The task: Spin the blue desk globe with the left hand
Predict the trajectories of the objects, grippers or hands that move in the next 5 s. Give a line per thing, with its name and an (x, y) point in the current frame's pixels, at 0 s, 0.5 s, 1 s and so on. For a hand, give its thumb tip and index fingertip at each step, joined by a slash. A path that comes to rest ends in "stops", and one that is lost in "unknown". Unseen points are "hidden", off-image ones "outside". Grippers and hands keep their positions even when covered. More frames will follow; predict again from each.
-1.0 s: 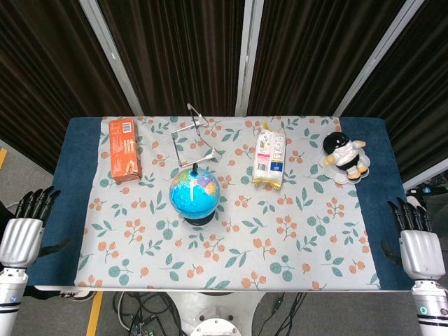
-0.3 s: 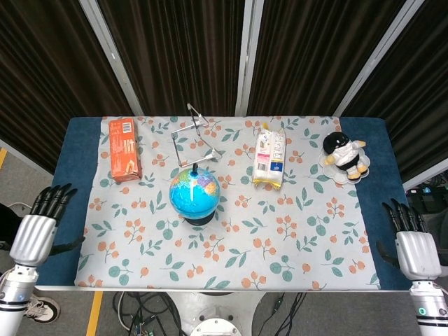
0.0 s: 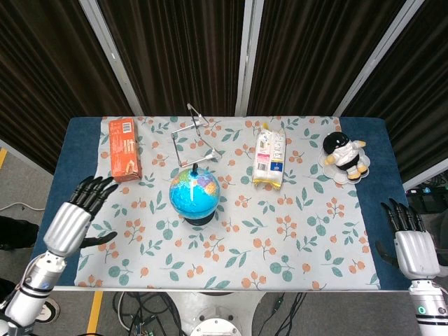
left hand: (117, 233)/(118, 185) (160, 244)/(174, 200) (171, 245)/(188, 202) (170, 244)/(186, 201) (166, 242)/(180, 198) (148, 232)/(157, 187) (152, 232)/(160, 185) (171, 244)/(187, 200) (173, 244)/(189, 201) (162, 237)/(173, 192) (153, 230)/(160, 183)

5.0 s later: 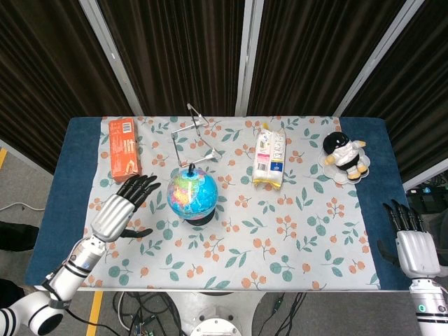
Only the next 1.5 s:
left hand: (153, 230)/(160, 183) (171, 247)/(188, 203) (175, 249)/(193, 206) (170, 245)/(186, 202)

